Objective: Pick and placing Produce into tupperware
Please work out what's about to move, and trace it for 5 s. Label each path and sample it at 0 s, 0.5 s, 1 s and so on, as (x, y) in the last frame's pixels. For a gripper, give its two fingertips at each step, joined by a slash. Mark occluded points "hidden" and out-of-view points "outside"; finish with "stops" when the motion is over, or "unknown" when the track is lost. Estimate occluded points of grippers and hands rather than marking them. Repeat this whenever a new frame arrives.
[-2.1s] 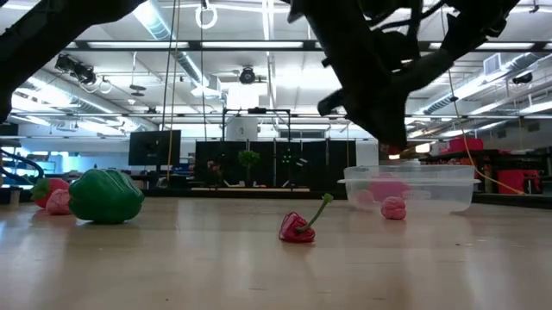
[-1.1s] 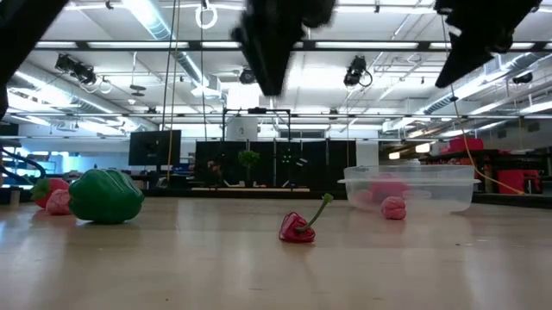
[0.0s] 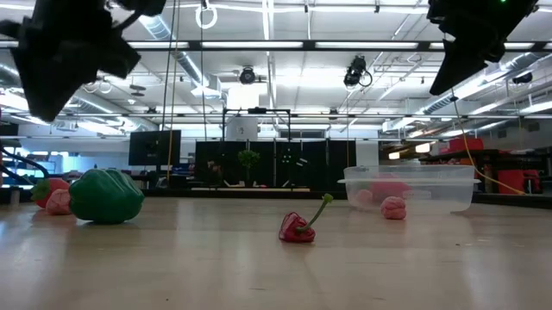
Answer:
red toy strawberry: (50, 193) (50, 193) (50, 193) (51, 193) (77, 182) (203, 125) (315, 99) (423, 133) (412, 180) (405, 191) (402, 192)
robot's left gripper: (36, 118)/(45, 123) (17, 165)/(28, 172) (21, 168)/(37, 176) (15, 186)/(33, 195) (33, 189)/(34, 190) (172, 144)/(172, 144) (321, 74)/(321, 74) (420, 133)/(421, 133) (411, 174)/(413, 174) (400, 181)/(405, 180) (372, 166)/(381, 163)
robot's right gripper: (432, 93)/(435, 93) (432, 93)/(434, 93) (432, 93)/(434, 93) (432, 93)/(434, 93) (432, 93)/(434, 93) (429, 91)/(432, 91) (424, 82)/(428, 81) (423, 72)/(427, 72) stops

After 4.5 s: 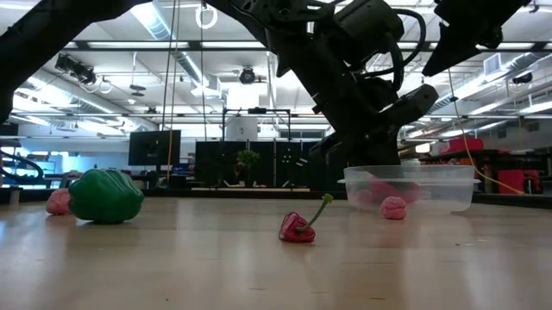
green bell pepper: (105, 196) (105, 196) (105, 196) (105, 196) (105, 196) (103, 196) (88, 198) (91, 193) (216, 168) (294, 171) (360, 181)
robot's left gripper: (400, 181)/(405, 180) (372, 166)/(381, 163) (269, 153)/(278, 153) (156, 129)/(149, 132) (139, 128)/(102, 130) (127, 166)/(80, 177) (123, 198)/(75, 217) (97, 208)/(58, 224) (222, 173)/(212, 185) (383, 129)/(393, 136) (420, 139)/(433, 142)

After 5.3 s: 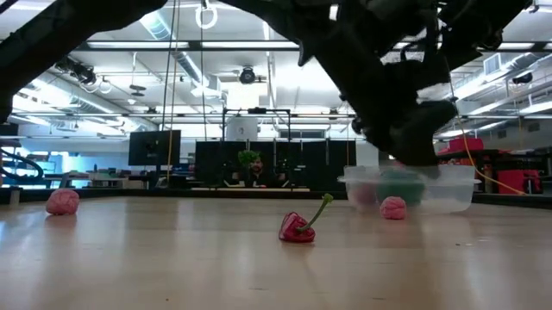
robot's left gripper: (423, 167)/(439, 172) (403, 121)/(420, 126) (273, 78)/(280, 82) outside outside (226, 2)/(230, 1) outside stops
robot's right gripper: (426, 78)/(430, 78) (426, 78)/(430, 78) (431, 83)/(434, 84) (430, 92)/(434, 92) (421, 82)/(425, 82) (348, 7)/(345, 20) (282, 145)/(283, 148) (288, 132)/(288, 137) (409, 174)/(396, 174) (401, 179)/(383, 173) (403, 182)/(370, 171)

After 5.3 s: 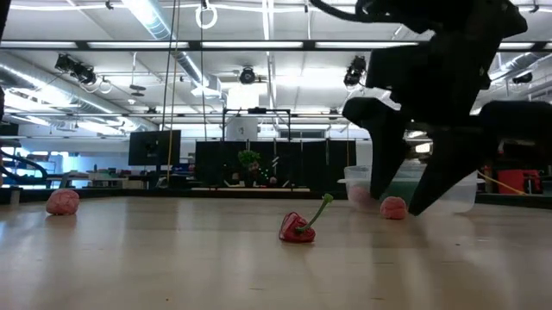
wrinkled pink fruit: (393, 208) (392, 205) (390, 203) (400, 201) (417, 200) (433, 198) (440, 197) stops
robot's right gripper: (410, 207)/(374, 192) (412, 217)/(381, 204) (405, 215)/(388, 207) (384, 177)/(375, 172) (436, 164)/(429, 158) (434, 168)/(423, 158) (356, 154)/(349, 148) (205, 55)/(210, 69) (114, 112)/(129, 122) (55, 157)/(77, 162) (72, 185)/(93, 187)

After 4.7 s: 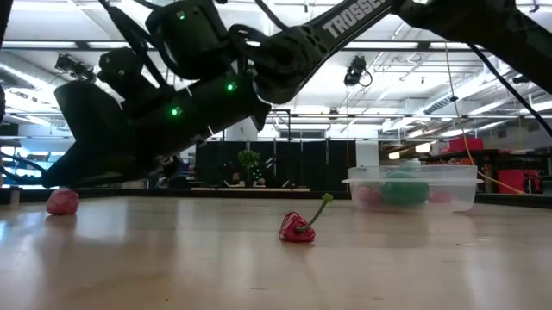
wrinkled pink fruit: (62, 201) (59, 201) (59, 201) (59, 201) (62, 201) (68, 202) (74, 203) (267, 134) (450, 104) (442, 157) (443, 188)
robot's right gripper: (51, 169)/(73, 173) (73, 191)/(94, 192) (60, 174)/(83, 177) (55, 164)/(77, 168) (55, 181)/(78, 185) (54, 182)/(73, 185) (69, 193)/(70, 193) (296, 125)/(295, 125) (445, 97)/(444, 98) (439, 156)/(438, 156) (418, 165)/(417, 166)

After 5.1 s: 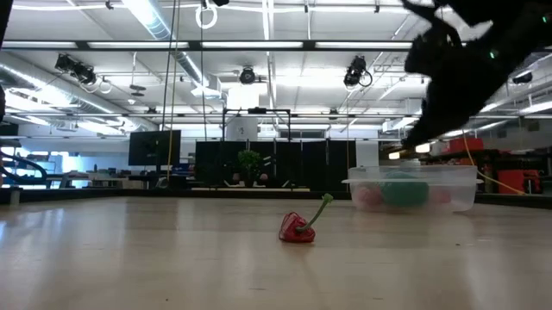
pinkish-red produce piece: hidden hidden hidden hidden hidden hidden hidden (66, 203) (301, 137) (356, 148) (411, 159)
robot's left gripper: (222, 7)/(228, 5) outside (132, 46)/(141, 40) outside outside outside outside (104, 218)/(106, 226) (324, 135)/(331, 137) (399, 125)/(407, 123) (411, 156)/(419, 154)
robot's right gripper: (407, 146)/(405, 149) (382, 62)/(378, 70) (369, 50)/(366, 54) (374, 55)/(370, 58) (382, 67)/(377, 68) (385, 71)/(380, 72) (385, 71)/(379, 72) (396, 42)/(390, 46) (422, 40)/(416, 45) (427, 50)/(422, 56) (428, 60)/(424, 65)

